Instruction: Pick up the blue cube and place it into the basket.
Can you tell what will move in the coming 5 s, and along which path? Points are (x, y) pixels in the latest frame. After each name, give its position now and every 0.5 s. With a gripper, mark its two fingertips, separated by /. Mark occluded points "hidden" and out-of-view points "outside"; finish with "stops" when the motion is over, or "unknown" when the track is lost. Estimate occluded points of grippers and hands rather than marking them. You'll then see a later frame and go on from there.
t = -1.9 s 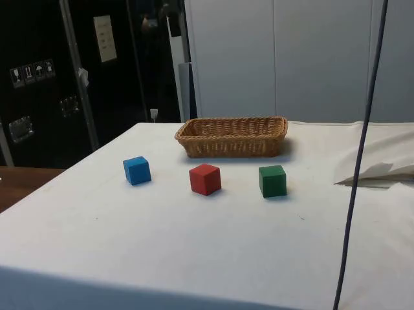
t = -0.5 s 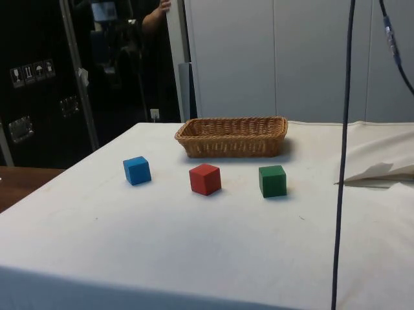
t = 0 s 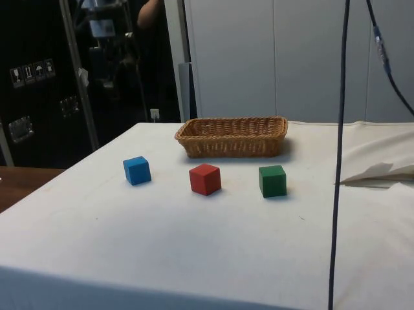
black robot gripper: (113, 99)/(117, 87) (111, 113)/(117, 99) (114, 120)/(119, 106) (117, 127)/(121, 113) (119, 135)/(123, 121) (122, 145)/(125, 129) (127, 157)/(129, 140) (135, 167)/(134, 151) (142, 172)/(135, 158) (145, 177)/(135, 166) (145, 177)/(135, 166)

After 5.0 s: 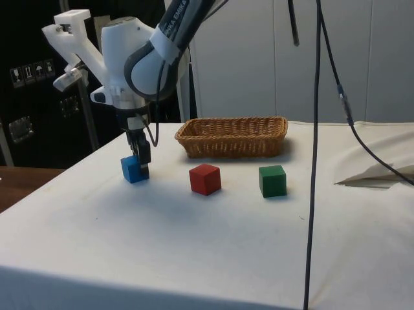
blue cube: (135, 169) (133, 161) (135, 151) (143, 143) (151, 134) (158, 120) (169, 112) (180, 105) (191, 97) (201, 92) (211, 92)
black robot gripper: (145, 177)/(135, 166) (144, 169)/(134, 159) (146, 159)/(136, 150) (153, 151)/(143, 142) (160, 143)/(151, 134) (169, 129)/(159, 121) (180, 121)/(171, 114) (190, 113)/(181, 106) (201, 105)/(192, 99) (210, 99)/(202, 94) (220, 99)/(212, 93)

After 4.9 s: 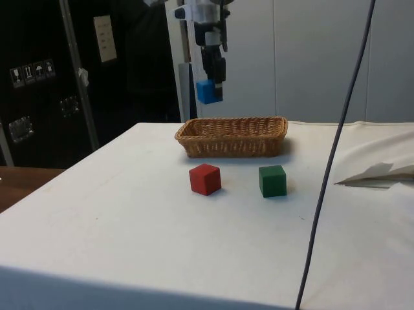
blue cube: (209, 92) (219, 92) (223, 91) (224, 95) (225, 107) (226, 119) (226, 129) stops
black robot gripper: (219, 99)/(210, 93) (228, 98)/(219, 93) (232, 98)/(224, 92) (234, 101)/(225, 96) (234, 113)/(226, 108) (234, 125)/(226, 120) (235, 134)/(227, 128) (233, 130)/(226, 122) (232, 126)/(225, 116) (229, 116)/(222, 106) (223, 99)/(217, 90)

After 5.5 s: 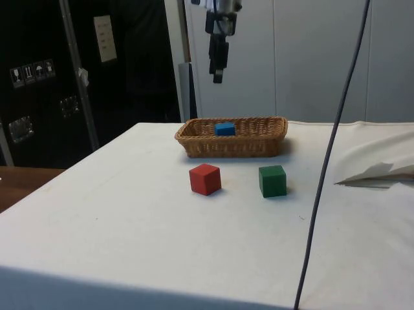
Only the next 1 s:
black robot gripper: (217, 82)/(212, 74) (210, 69)/(206, 61) (203, 60)/(199, 52)

